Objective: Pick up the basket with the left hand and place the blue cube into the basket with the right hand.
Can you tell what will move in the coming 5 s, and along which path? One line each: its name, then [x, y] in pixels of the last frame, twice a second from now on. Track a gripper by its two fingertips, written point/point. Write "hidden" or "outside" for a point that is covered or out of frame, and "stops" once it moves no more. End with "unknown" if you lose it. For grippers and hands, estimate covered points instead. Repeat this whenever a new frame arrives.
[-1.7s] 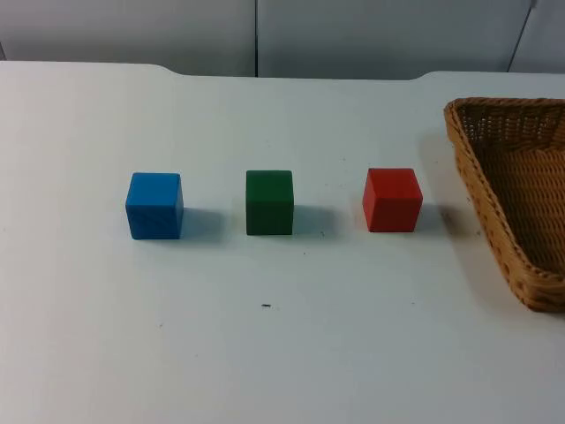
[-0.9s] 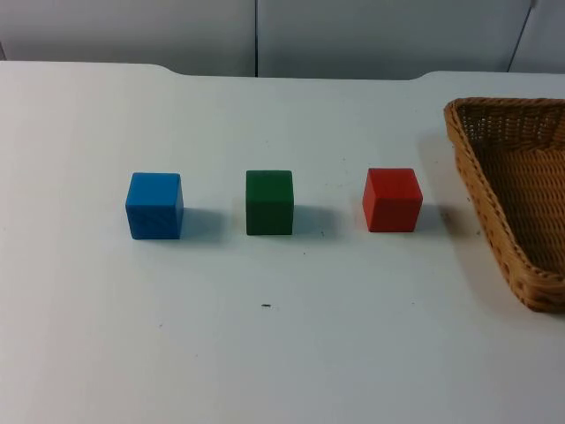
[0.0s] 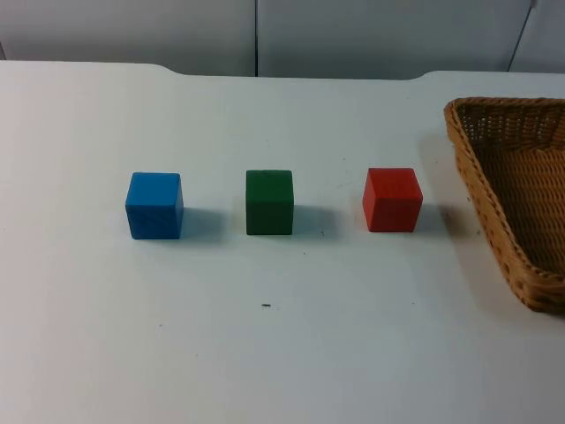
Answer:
wicker basket: [534, 196] [534, 196] [534, 196] [534, 196] [534, 196] [534, 196] [534, 196] [534, 196] [536, 196] [544, 198] [551, 183]
robot's left gripper: outside [122, 99]/[184, 53] [294, 136]/[366, 103] [392, 213]/[473, 190] [460, 234]/[552, 219] [451, 259]/[539, 239] [475, 272]/outside [496, 279]/outside [507, 270]/[563, 250] [516, 263]/[552, 250] [524, 254]/[535, 250]

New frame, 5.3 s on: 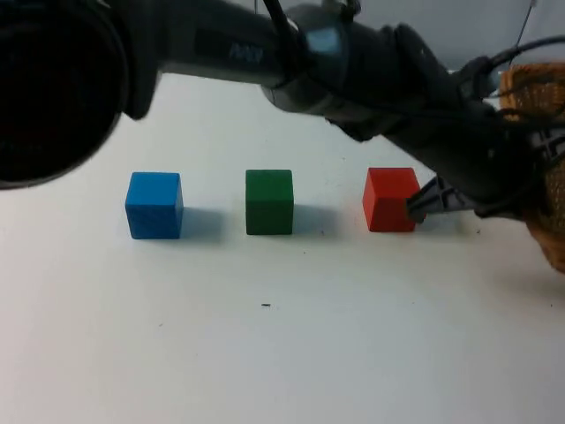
wicker basket: [554, 159] [543, 71] [388, 42] [196, 71] [96, 93] [67, 103] [46, 113] [41, 126] [32, 123] [26, 120] [25, 118]
robot's left gripper: [545, 215]/[556, 210] [481, 98]/[492, 91] [258, 60]/[269, 54] [72, 97]/[82, 91] outside outside outside outside outside outside outside
robot's right gripper: outside outside outside outside outside outside outside outside [188, 65]/[234, 14] [171, 167]/[201, 109] [135, 188]/[162, 129]

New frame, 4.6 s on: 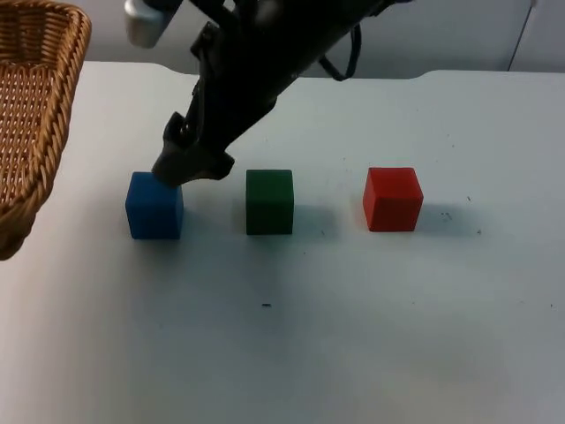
wicker basket: [25, 119] [25, 118] [25, 116] [25, 115] [25, 110] [25, 107] [25, 107] [26, 106] [32, 114] [40, 123] [49, 132]
blue cube: [154, 206] [154, 206] [154, 206] [154, 206] [154, 206] [153, 201] [150, 194] [148, 186] hidden hidden hidden
robot's right gripper: [162, 175]/[191, 116] [136, 196]/[162, 137] [149, 246]/[172, 190] [159, 246]/[182, 192] [163, 238]/[186, 187] [159, 247]/[181, 200] [163, 238]/[177, 208] [159, 230]/[176, 202] [184, 148]/[208, 122] [189, 6]/outside outside

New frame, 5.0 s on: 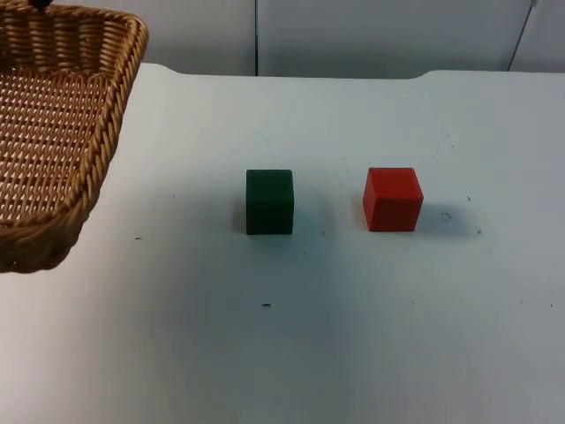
wicker basket: [49, 132] [48, 134] [47, 135] [46, 137] [62, 140] [76, 147] [81, 169] [86, 190] [88, 199] stops
blue cube: hidden hidden hidden [12, 122] [36, 127] [58, 136] [71, 159] [85, 181] [92, 191] stops
robot's right gripper: outside [5, 107]/[37, 66] [15, 153]/[45, 114] [11, 175]/[53, 119] outside outside stops

